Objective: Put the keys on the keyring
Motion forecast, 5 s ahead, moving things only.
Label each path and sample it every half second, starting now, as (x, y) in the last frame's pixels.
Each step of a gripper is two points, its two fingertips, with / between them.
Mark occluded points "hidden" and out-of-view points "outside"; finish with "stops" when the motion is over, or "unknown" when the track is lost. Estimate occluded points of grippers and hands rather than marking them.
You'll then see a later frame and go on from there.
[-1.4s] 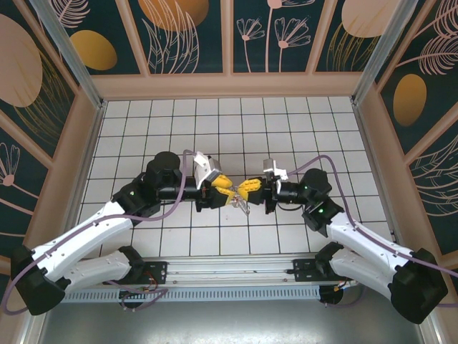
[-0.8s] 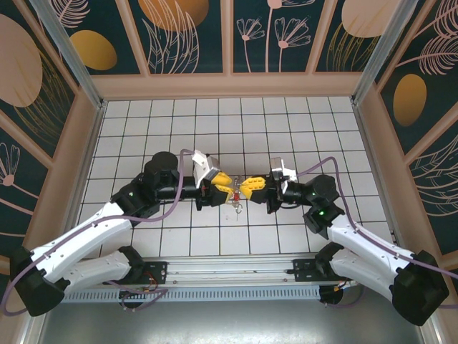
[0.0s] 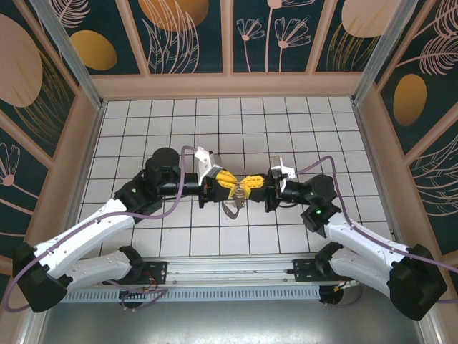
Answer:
metal keyring holder with rings: (234, 202) (232, 197) (230, 193) (229, 190) (230, 193) (238, 176) (233, 183) stops
robot's left gripper: (236, 181)/(238, 187) (238, 183)/(238, 183) (236, 179)/(236, 179) (234, 179)/(235, 179) (235, 179)/(235, 179) (228, 179)/(232, 190) (229, 176)/(232, 185) (231, 169)/(234, 176) (233, 169)/(236, 177) (231, 170)/(234, 177) (231, 174)/(233, 179)
robot's right gripper: (240, 186)/(240, 185) (240, 184)/(240, 184) (238, 184)/(239, 177) (237, 182)/(238, 176) (238, 179)/(238, 178) (240, 176)/(240, 175) (238, 178)/(238, 177) (236, 180)/(237, 180) stops

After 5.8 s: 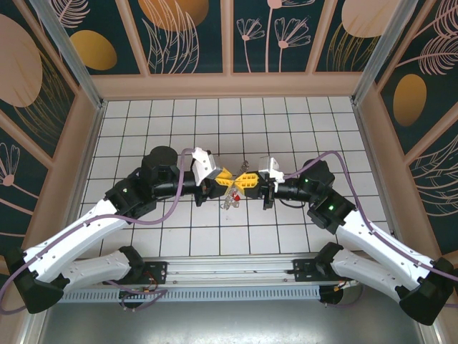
metal keyring holder with rings: (233, 186) (233, 186) (233, 187) (233, 188) (232, 191) (233, 192) stops
robot's right gripper: (236, 184)/(236, 183) (235, 185)/(235, 184) (236, 185)/(236, 184) (238, 183)/(240, 173) (238, 186)/(240, 177) (236, 186)/(238, 177) (234, 185)/(236, 178) (234, 184)/(234, 183) stops

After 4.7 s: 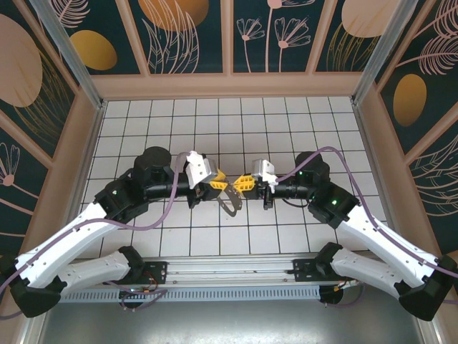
metal keyring holder with rings: (230, 199) (234, 193) (233, 192) (233, 191) (232, 191) (232, 191) (231, 193) (226, 196) (221, 200) stops
robot's left gripper: (225, 177)/(227, 184) (227, 178)/(229, 185) (225, 178)/(228, 186) (227, 181)/(229, 189) (229, 181)/(230, 187) (231, 182)/(232, 184) (232, 183)/(232, 183) (227, 180)/(227, 181) (219, 193)/(219, 193) (217, 197)/(217, 197) (216, 196)/(216, 196)
robot's right gripper: (235, 186)/(235, 186) (234, 186)/(234, 186) (235, 186)/(235, 185) (236, 184)/(236, 184) (236, 185)/(236, 184) (235, 185)/(235, 184) (236, 185)/(236, 183) (245, 187)/(249, 176) (248, 188)/(255, 183) (240, 196)/(246, 192) (233, 200)/(239, 196)

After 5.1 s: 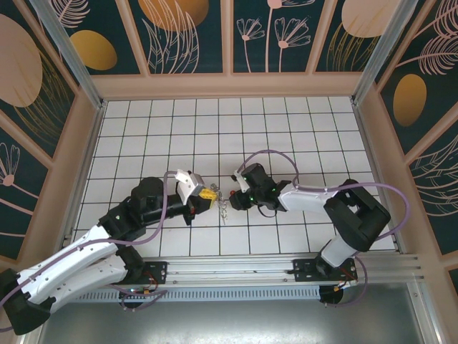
key with red tag: (233, 199) (233, 199) (237, 198) (242, 197) stops
robot's right gripper: (232, 200)/(239, 197) (237, 201)/(240, 200) (243, 199)/(244, 199) (252, 200)/(252, 200) (254, 192)/(259, 190) (255, 199)/(262, 197) (252, 196)/(258, 195) (253, 196)/(257, 196) (254, 196)/(256, 195) (254, 195)/(255, 195) (255, 189)/(255, 189)

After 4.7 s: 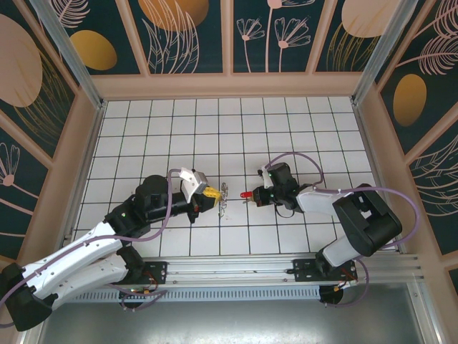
key with red tag: (248, 197) (242, 196) (237, 195) (233, 194) (231, 195) (231, 194) (230, 195) stops
robot's right gripper: (254, 195)/(255, 195) (255, 180)/(255, 180) (247, 181)/(247, 181) (235, 191)/(235, 191) (233, 191)/(233, 190) (233, 190)/(233, 189) (232, 192)/(232, 191) (232, 195)/(232, 194) stops

